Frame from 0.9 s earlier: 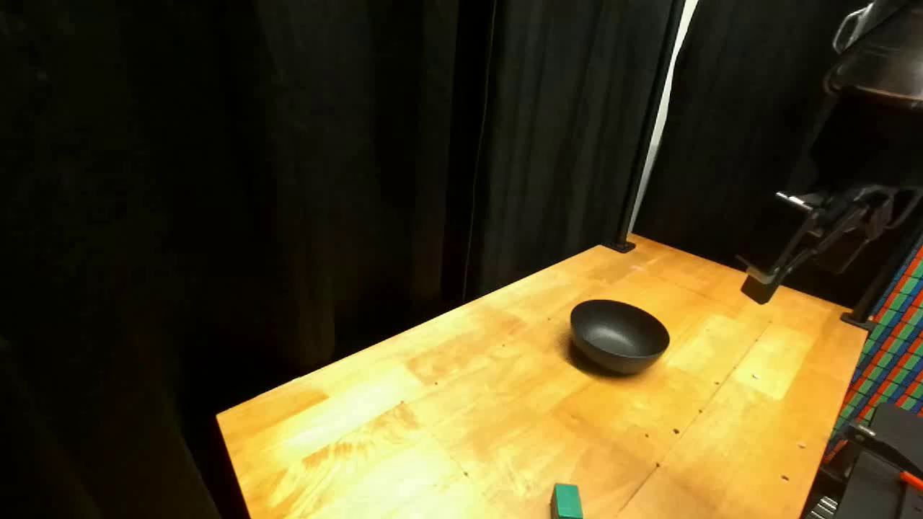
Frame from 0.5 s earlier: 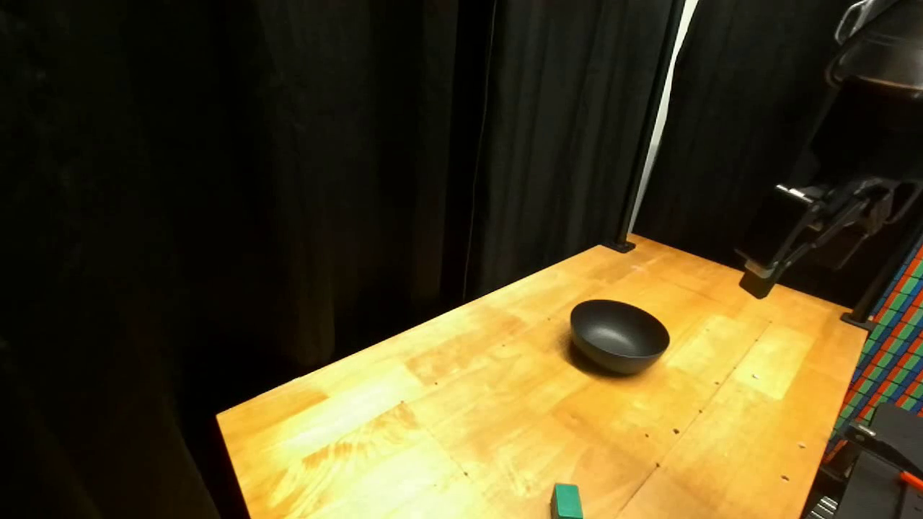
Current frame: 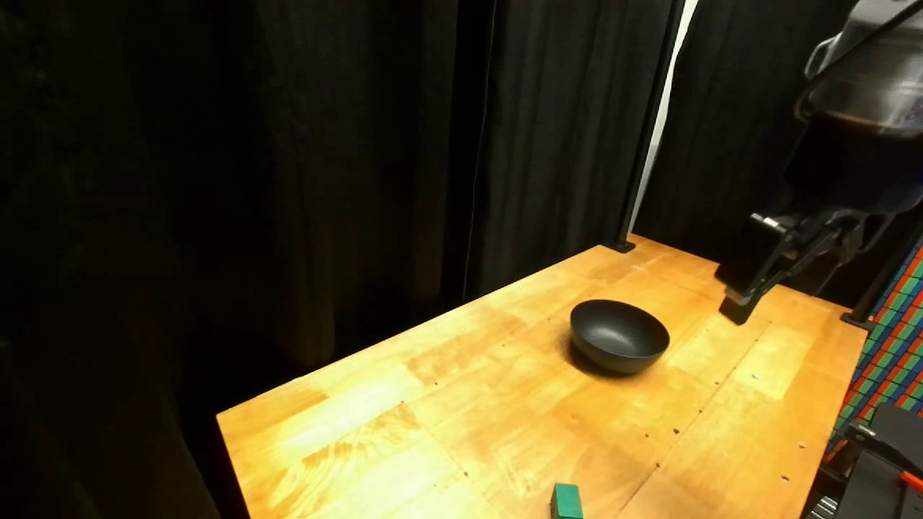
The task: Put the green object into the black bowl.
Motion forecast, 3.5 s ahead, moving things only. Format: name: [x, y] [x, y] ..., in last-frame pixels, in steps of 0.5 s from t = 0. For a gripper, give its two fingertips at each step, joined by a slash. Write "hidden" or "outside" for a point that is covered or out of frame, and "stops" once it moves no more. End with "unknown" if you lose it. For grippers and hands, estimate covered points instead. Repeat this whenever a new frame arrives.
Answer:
green block: [567, 505] [567, 505] [567, 505] hidden hidden hidden hidden [597, 329]
gripper: [798, 287]/[731, 315] [711, 409]/[648, 442] [663, 476]/[598, 511] [608, 502]/outside [570, 507]/[539, 518] [596, 428]/[573, 435] [608, 328]/[588, 331] [639, 304]/[604, 307]

